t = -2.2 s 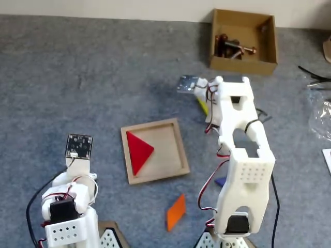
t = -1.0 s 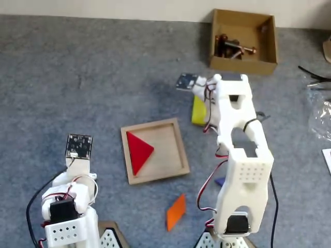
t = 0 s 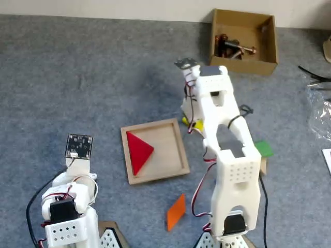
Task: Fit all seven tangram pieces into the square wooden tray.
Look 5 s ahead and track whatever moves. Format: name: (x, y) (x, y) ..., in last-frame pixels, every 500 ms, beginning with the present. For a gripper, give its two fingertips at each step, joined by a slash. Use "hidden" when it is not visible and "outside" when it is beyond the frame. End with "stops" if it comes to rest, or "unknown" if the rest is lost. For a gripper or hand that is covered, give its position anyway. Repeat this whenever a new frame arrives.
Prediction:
yellow triangle tangram piece: (198, 117) (198, 117) (198, 117) (198, 117) (198, 117) (198, 117) (198, 117) (198, 117) (200, 118) (203, 118) (205, 121)
right gripper: (193, 121)/(209, 110) (186, 120)/(206, 111) (184, 119)/(206, 110) (180, 119)/(205, 110) (179, 121)/(204, 112) (180, 121)/(204, 112) (180, 121)/(205, 113) (182, 122)/(205, 113) (184, 122)/(207, 113) (187, 123)/(208, 114) (191, 122)/(209, 113)

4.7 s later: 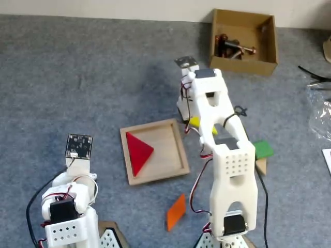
yellow triangle tangram piece: (204, 118) (207, 128) (207, 130) (207, 132) (207, 134) (207, 135) (207, 135) hidden hidden hidden hidden
right gripper: (188, 123)/(209, 114) (197, 119)/(210, 113) (197, 119)/(208, 114) (197, 122)/(208, 116) (197, 124)/(207, 118) (198, 126)/(207, 120) (201, 133)/(211, 127) (204, 149)/(213, 142) (204, 154)/(214, 146) (205, 157)/(216, 146) (204, 156)/(217, 141)

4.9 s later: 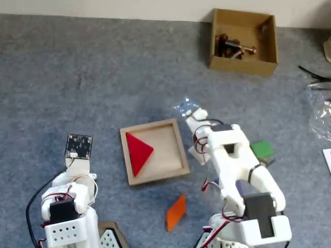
yellow triangle tangram piece: hidden hidden hidden (197, 132) (197, 131) (199, 130) (199, 129) (199, 129) (200, 128) (201, 127) (203, 127)
right gripper: (204, 157)/(217, 142) (203, 151)/(216, 136) (202, 150)/(214, 136) (201, 149)/(212, 136) (206, 149)/(216, 137) (215, 149)/(224, 139) (210, 140)/(219, 130) (197, 135)/(209, 123) (192, 134)/(207, 121) (190, 133)/(206, 119) (191, 131)/(206, 118)

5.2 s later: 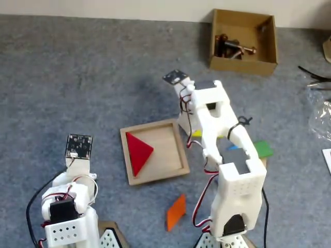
yellow triangle tangram piece: (203, 127) (203, 127) (203, 127) (204, 126) (205, 126) (198, 121) (193, 117) (192, 115) (191, 115) (192, 116) (193, 119)
right gripper: (191, 131)/(206, 118) (191, 135)/(207, 121) (191, 135)/(207, 121) (191, 135)/(208, 121) (191, 135)/(209, 121) (193, 132)/(210, 120) (194, 132)/(210, 121) (200, 139)/(212, 127) (195, 130)/(211, 117) (189, 122)/(208, 111) (182, 119)/(206, 109)

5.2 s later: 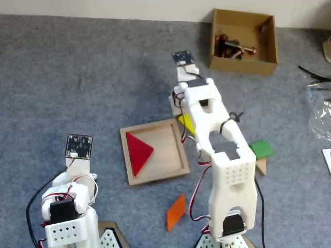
yellow triangle tangram piece: (193, 119) (195, 123) (196, 124) (196, 124) (202, 128) (209, 133) stops
right gripper: (179, 117)/(205, 108) (184, 121)/(206, 110) (184, 122)/(205, 111) (179, 122)/(202, 110) (185, 127)/(207, 116) (193, 131)/(212, 120) (195, 125)/(214, 115) (195, 124)/(215, 115) (198, 130)/(217, 119) (198, 131)/(217, 120) (200, 131)/(220, 122)

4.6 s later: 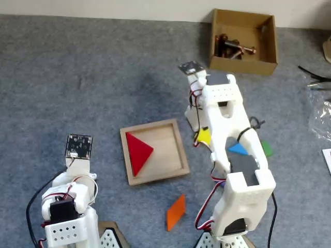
right gripper: (198, 131)/(217, 120) (201, 131)/(221, 122) (199, 142)/(220, 133) (197, 139)/(219, 131) (195, 137)/(218, 129) (193, 134)/(217, 127) (193, 134)/(217, 127) (193, 136)/(217, 129) (194, 138)/(218, 130) (195, 139)/(218, 131) (197, 138)/(218, 131)

